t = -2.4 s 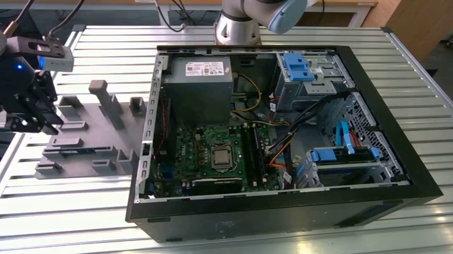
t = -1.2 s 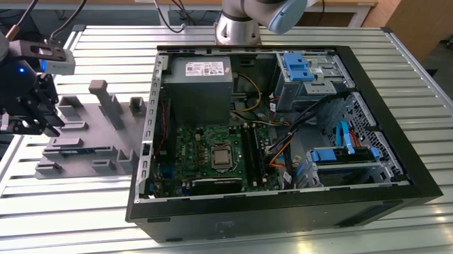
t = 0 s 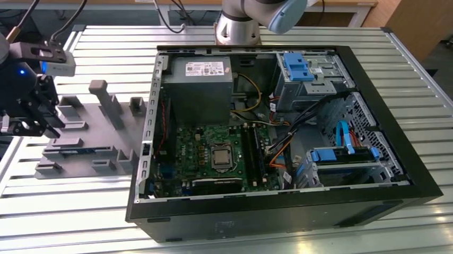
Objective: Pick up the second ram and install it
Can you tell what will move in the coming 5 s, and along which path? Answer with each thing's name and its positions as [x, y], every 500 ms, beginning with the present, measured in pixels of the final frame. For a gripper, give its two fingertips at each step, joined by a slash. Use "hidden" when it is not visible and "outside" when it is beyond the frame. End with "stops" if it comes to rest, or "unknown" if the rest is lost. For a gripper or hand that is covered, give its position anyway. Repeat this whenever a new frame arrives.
gripper: [61, 129]/[57, 138] [62, 130]/[57, 139] [62, 131]/[58, 140] [63, 133]/[59, 142] [64, 134]/[60, 143] [65, 135]/[61, 144] [66, 136]/[62, 145] [67, 137]/[63, 146] [68, 139]/[65, 148] stops

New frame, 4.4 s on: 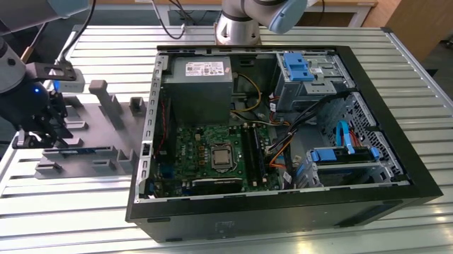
gripper: [69, 139]/[66, 148] [70, 141]/[66, 149] [71, 142]/[67, 151] [72, 143]/[68, 152] [72, 144]/[69, 153] [73, 145]/[69, 154] stops

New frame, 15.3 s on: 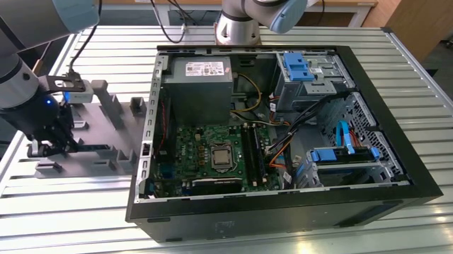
green RAM stick: [76, 149] [76, 148] [75, 147] [75, 147] [74, 146] [72, 144] [70, 140] [67, 136] [63, 132] [60, 128] [58, 125]
gripper: [75, 150]/[74, 152] [74, 149]/[74, 151] [74, 149]/[73, 150] [74, 148]/[73, 150] [73, 148]/[72, 149] [71, 145]/[70, 147] [68, 142]/[67, 144] [64, 138]/[63, 140] [60, 134]/[59, 136] [56, 130]/[56, 132] [54, 127]/[53, 129]

